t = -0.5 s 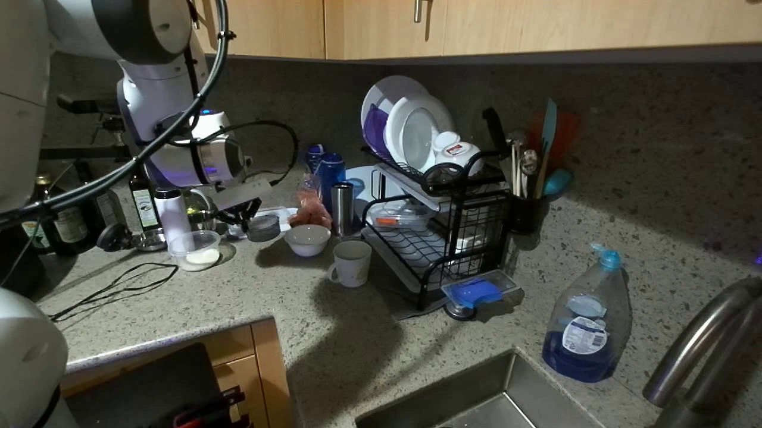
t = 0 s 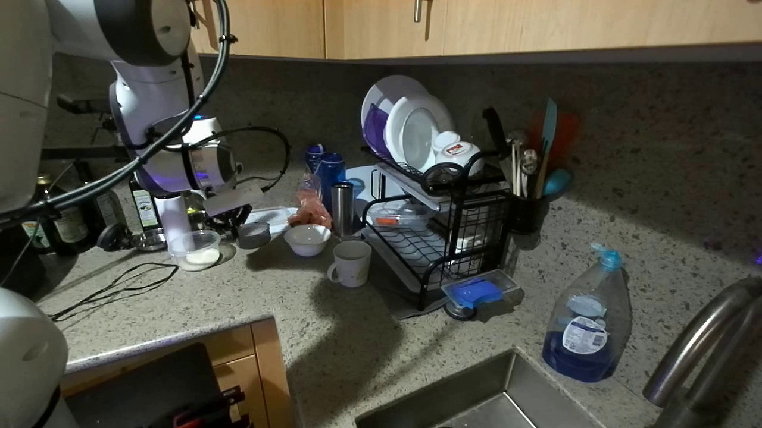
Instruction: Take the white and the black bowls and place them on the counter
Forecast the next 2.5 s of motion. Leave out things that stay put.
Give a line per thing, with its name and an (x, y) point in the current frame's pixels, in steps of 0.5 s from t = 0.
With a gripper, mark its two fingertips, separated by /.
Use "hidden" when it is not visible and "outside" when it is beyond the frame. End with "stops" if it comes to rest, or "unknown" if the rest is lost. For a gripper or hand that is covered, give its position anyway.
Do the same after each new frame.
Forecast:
small black bowl: (254, 235) (257, 243) (261, 251) (263, 257) stops
gripper: (237, 236)/(236, 236) (239, 245)/(238, 245) (244, 249)/(243, 250) (248, 258)/(246, 259) (251, 259)/(242, 262) (259, 246)/(233, 256)

